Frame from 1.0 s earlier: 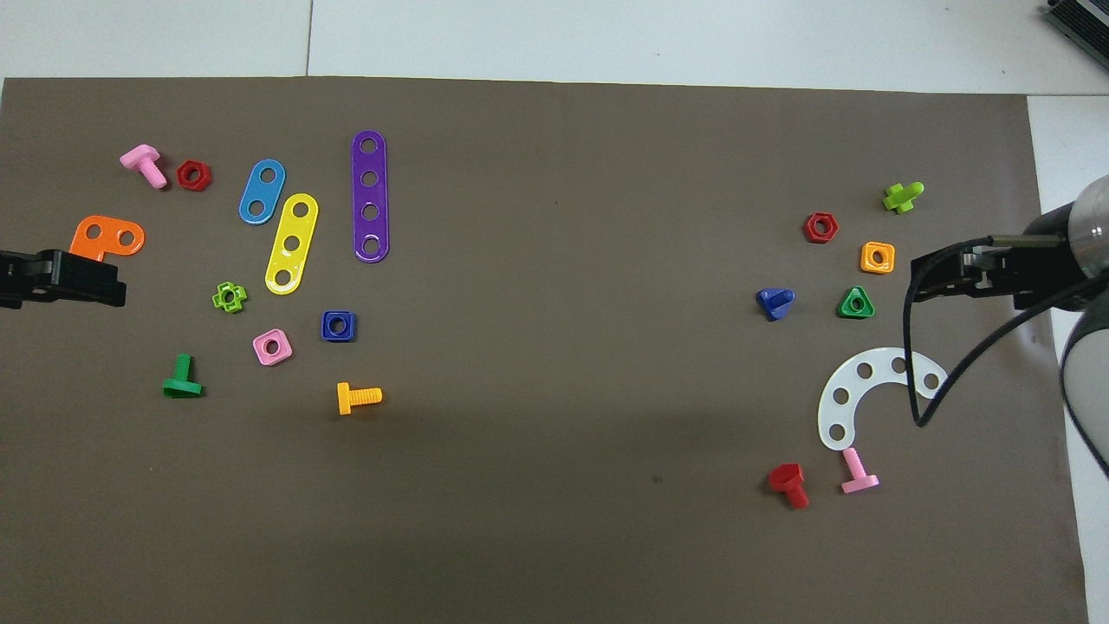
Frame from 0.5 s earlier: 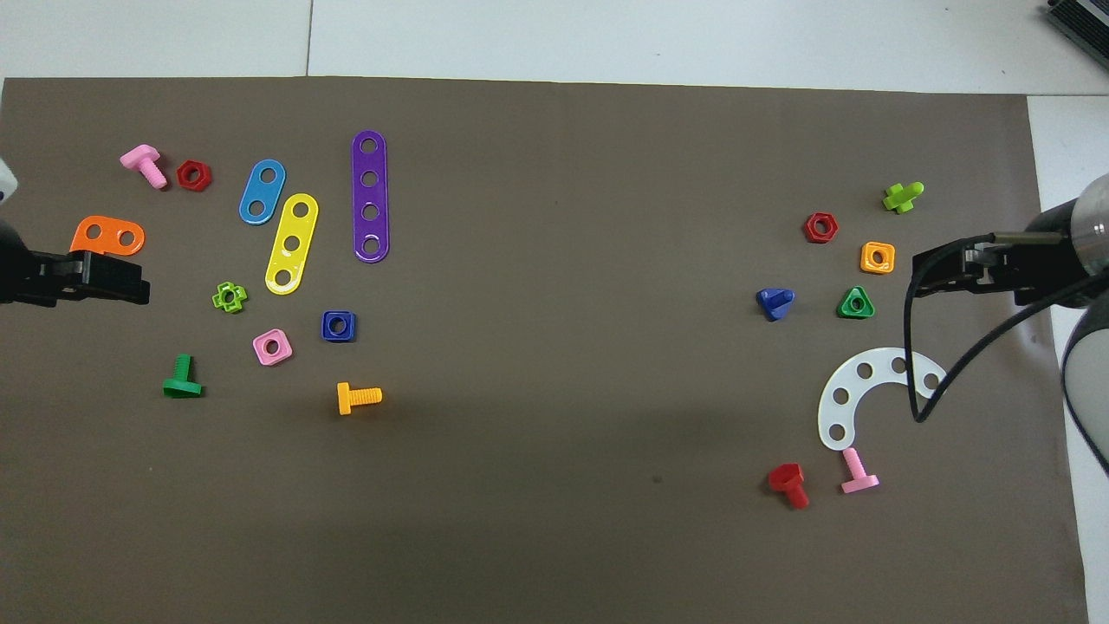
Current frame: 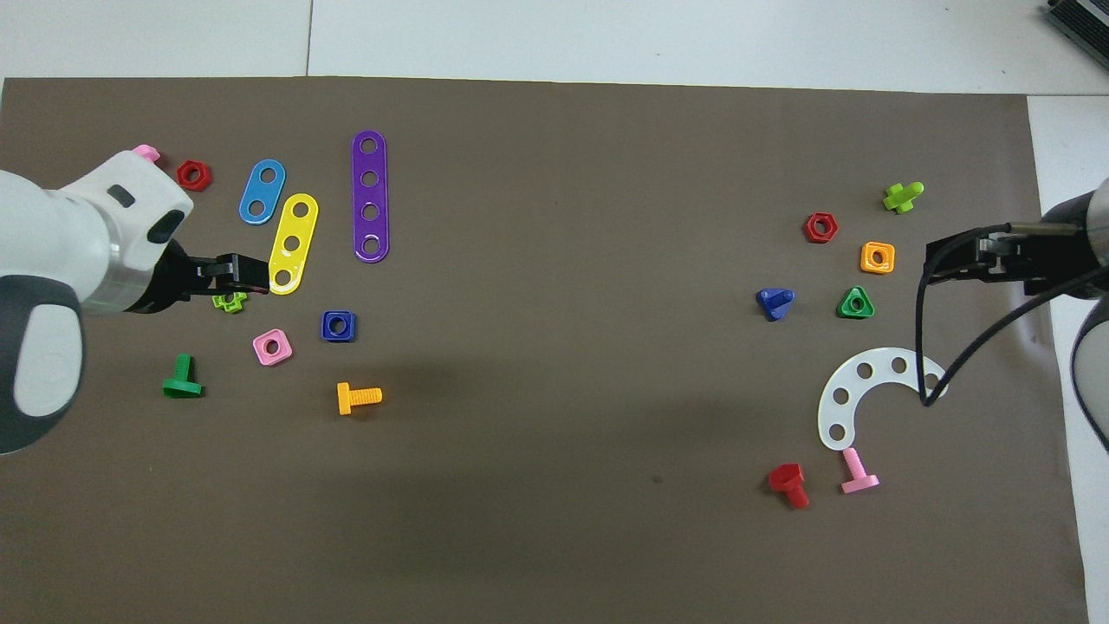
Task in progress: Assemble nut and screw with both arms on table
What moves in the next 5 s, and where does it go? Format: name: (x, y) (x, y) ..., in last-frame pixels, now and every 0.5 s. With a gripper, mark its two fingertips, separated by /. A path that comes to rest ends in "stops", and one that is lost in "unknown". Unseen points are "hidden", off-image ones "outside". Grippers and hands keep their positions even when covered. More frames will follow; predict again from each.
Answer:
blue square nut: (340, 326) (340, 326) (340, 326) (340, 326) (340, 326) (337, 325) (330, 318) (331, 290) (357, 282) (429, 292) (520, 314)
blue screw: (775, 303) (775, 303) (775, 303) (774, 303) (771, 303) (736, 306) (630, 316) hidden hidden (544, 340) (544, 340)
robot's left gripper: (262, 280)/(189, 287) (316, 280)/(256, 287) (350, 303)/(296, 306) (358, 310)/(310, 309) (359, 313)/(316, 312) (351, 315)/(322, 314) (347, 308)/(318, 307) (346, 276)/(315, 278) (371, 265)/(340, 270) (438, 275)/(407, 283) (533, 297)/(503, 307)
robot's right gripper: (1025, 282)/(930, 274) (943, 262)/(864, 257) (835, 264)/(773, 264) (807, 289)/(755, 292) (781, 295)/(766, 296) (746, 290)/(734, 291) (641, 301)/(628, 300) (560, 321)/(547, 319) (557, 333)/(535, 330) (626, 298)/(562, 282) (788, 263)/(715, 243)

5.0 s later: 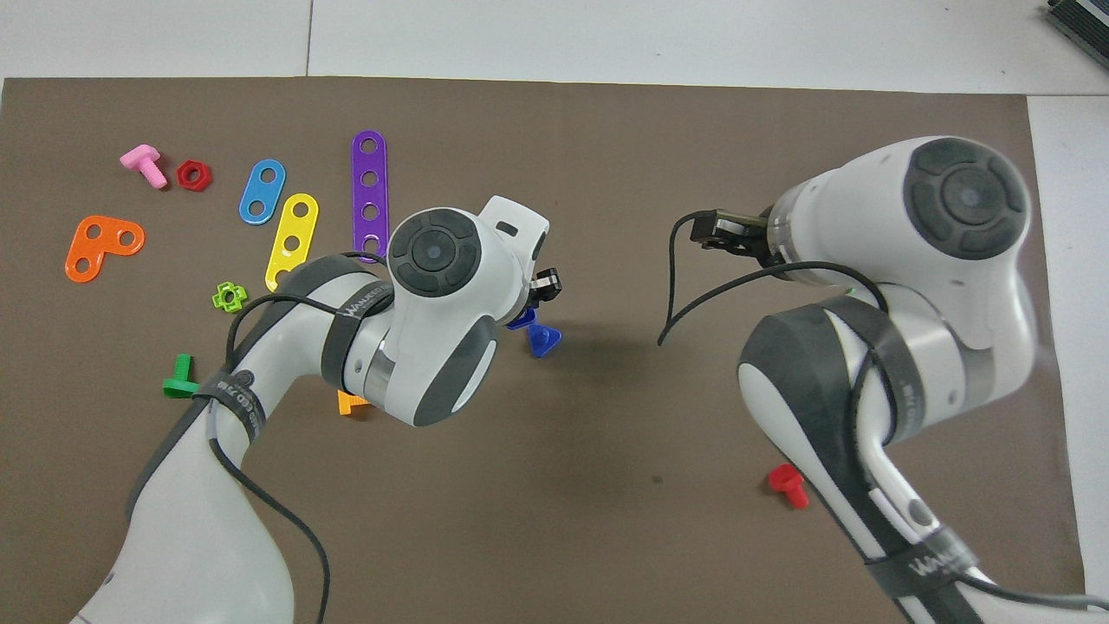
blue square nut: (520, 314) (547, 336) (549, 341) (548, 341) (544, 339) (544, 337) (541, 343) stops
robot's left gripper: (533, 297)/(503, 307) (562, 320)/(533, 329) (563, 324)/(533, 334) (560, 325)/(530, 335) (554, 323)/(524, 333) (554, 320)/(525, 329) (551, 331)/(523, 340) (560, 322)/(510, 339) (455, 222)/(389, 250) (233, 231)/(155, 246) (130, 284)/(44, 297)
robot's right gripper: (788, 263)/(715, 243) (908, 275)/(824, 266) (958, 271)/(868, 270) (954, 272)/(864, 271) (954, 272)/(864, 271) (953, 272)/(864, 271) (953, 272)/(864, 271) (953, 272)/(864, 271) (953, 272)/(864, 271) (953, 272)/(864, 271) (984, 293)/(889, 290)

